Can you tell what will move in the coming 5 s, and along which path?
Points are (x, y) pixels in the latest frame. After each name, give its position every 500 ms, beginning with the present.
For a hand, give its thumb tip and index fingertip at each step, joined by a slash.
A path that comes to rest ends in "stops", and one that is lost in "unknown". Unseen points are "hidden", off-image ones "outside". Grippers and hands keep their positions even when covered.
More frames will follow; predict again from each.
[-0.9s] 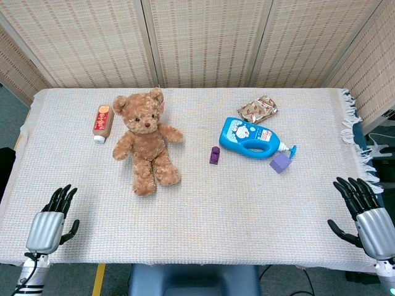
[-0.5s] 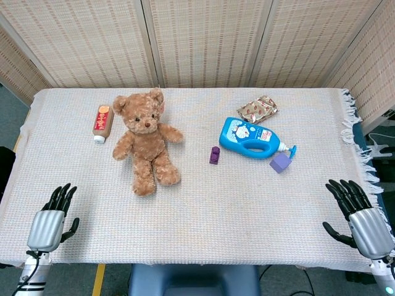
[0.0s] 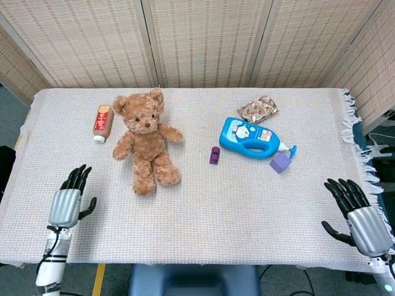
left robot hand: (94, 198)/(91, 167) (111, 174)/(98, 146) (120, 166)/(104, 141) (123, 162)/(108, 142) (123, 160)/(111, 145) (122, 160)/(114, 147) (123, 159)/(118, 147) (125, 160)/(119, 148) (126, 161)/(121, 149) (127, 162)/(123, 149) (120, 160)/(115, 141)

